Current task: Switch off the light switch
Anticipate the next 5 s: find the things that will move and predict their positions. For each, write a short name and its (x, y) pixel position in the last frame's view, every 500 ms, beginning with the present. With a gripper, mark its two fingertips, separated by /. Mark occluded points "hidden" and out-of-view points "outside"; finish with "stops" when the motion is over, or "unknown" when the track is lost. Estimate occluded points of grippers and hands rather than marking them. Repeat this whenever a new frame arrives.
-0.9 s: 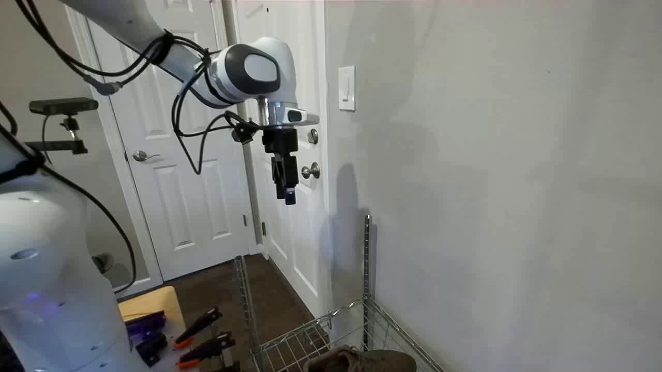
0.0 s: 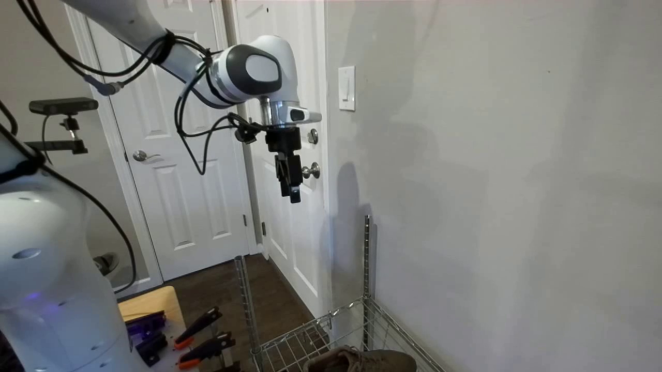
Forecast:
black robot gripper: (296, 202)/(286, 195) (313, 188)/(300, 182) (320, 167)/(309, 165) (323, 150)/(315, 149) (325, 133)/(321, 132) (325, 124)/(323, 123) (326, 114)/(324, 113) (331, 106)/(329, 105) (339, 100)/(337, 99) (344, 98)/(342, 97) (345, 98)/(343, 97)

